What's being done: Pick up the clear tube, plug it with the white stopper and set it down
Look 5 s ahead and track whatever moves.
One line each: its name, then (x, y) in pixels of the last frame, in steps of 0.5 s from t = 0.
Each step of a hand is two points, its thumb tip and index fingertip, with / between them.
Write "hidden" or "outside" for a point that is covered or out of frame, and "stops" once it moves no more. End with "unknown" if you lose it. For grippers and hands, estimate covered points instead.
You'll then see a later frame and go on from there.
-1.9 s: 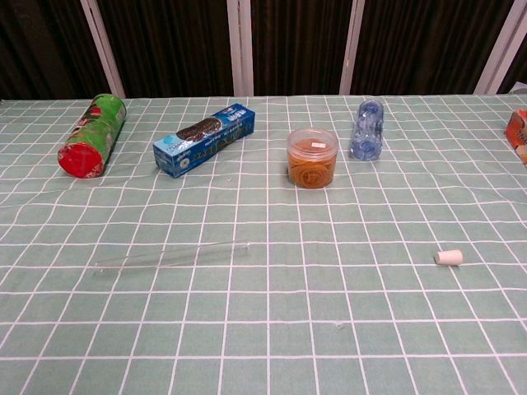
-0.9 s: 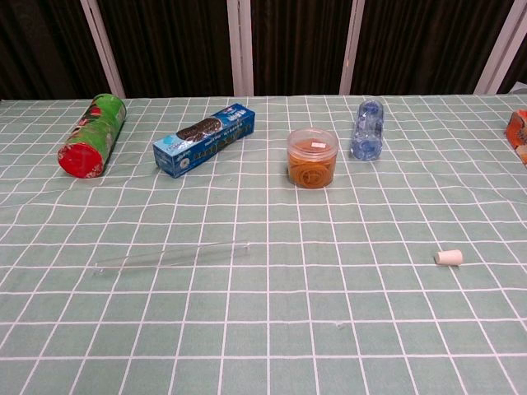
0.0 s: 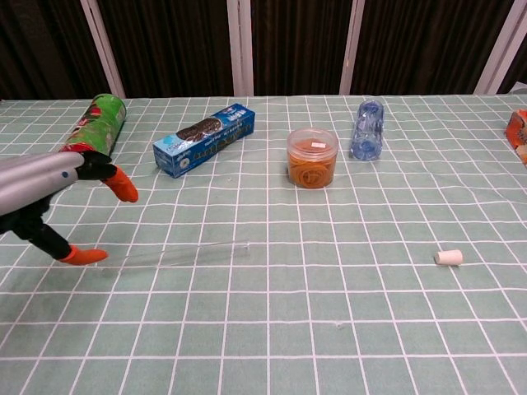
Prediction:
clear test tube: (172, 257) (172, 257) (172, 257) (172, 257) (172, 255) (173, 254) (173, 228) (167, 203) (158, 151) (147, 112) (138, 107)
left hand: (107, 255)/(135, 200) (156, 259)/(171, 218) (166, 264)/(174, 233) (163, 269)/(168, 244) (162, 265)/(168, 248) (163, 261)/(168, 246) (163, 235)/(168, 221) (155, 210)/(161, 195) (142, 159)/(150, 144) (128, 123)/(136, 106) (119, 119)/(127, 102)
right hand: outside outside outside outside outside outside outside outside outside (510, 251)/(488, 209) (473, 262)/(458, 227)

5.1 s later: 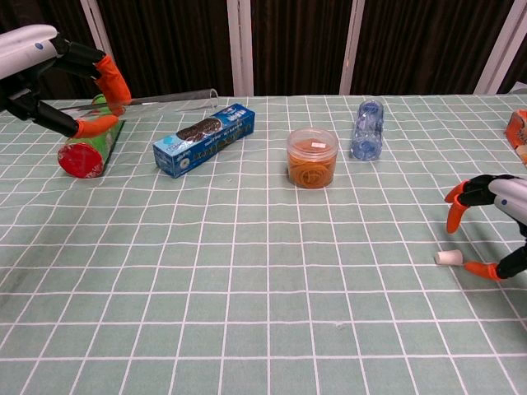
clear test tube: (136, 108) (127, 108) (125, 106) (127, 104) (130, 103) (175, 102) (231, 103) (256, 106) (268, 109) (279, 109) (283, 109)
white stopper: (449, 258) (449, 258) (449, 258) (448, 254) (447, 238) (444, 146) (427, 71) (400, 58) (375, 60) (367, 64) (367, 68)
left hand: (118, 119)/(126, 102) (110, 119)/(119, 102) (107, 116)/(116, 100) (109, 113)/(118, 98) (113, 112)/(121, 96) (158, 113)/(163, 99) (216, 116)/(219, 103) (242, 119)/(242, 107) (255, 122)/(253, 110) (265, 121)/(264, 109) (270, 121)/(269, 110)
right hand: (464, 265)/(450, 231) (456, 273)/(446, 245) (453, 269)/(450, 249) (453, 263)/(452, 246) (452, 245)/(450, 230) (449, 154)/(448, 137) (434, 79)/(431, 60) (407, 67)/(403, 47) (381, 68)/(376, 49) (373, 72)/(368, 54) (373, 76)/(368, 57)

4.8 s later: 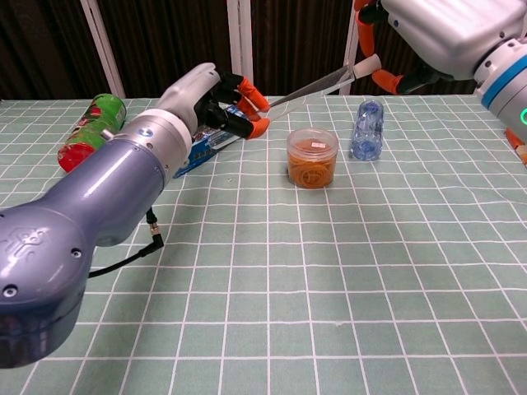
clear test tube: (282, 109) (286, 109) (291, 109) (295, 107) (298, 106) (292, 112) (280, 136) (262, 177) (241, 217) (229, 226) (217, 231)
white stopper: (367, 67) (365, 69) (364, 70) (365, 69) (372, 72) (369, 97) (359, 133) (340, 181) (317, 226) (303, 236) (290, 243)
left hand: (268, 121)/(268, 109) (273, 122)/(271, 110) (279, 122)/(277, 111) (283, 120)/(281, 110) (286, 117)/(284, 106) (281, 120)/(279, 107) (271, 142)/(271, 128) (253, 182)/(256, 168) (233, 221)/(237, 208) (220, 230)/(224, 216) (202, 229)/(209, 214)
right hand: (373, 75)/(368, 56) (372, 77)/(367, 58) (371, 79)/(365, 60) (372, 78)/(366, 59) (379, 81)/(360, 46) (394, 92)/(366, 44) (420, 93)/(393, 46) (445, 81)/(420, 32) (462, 67)/(441, 15) (467, 66)/(447, 13) (479, 66)/(459, 11)

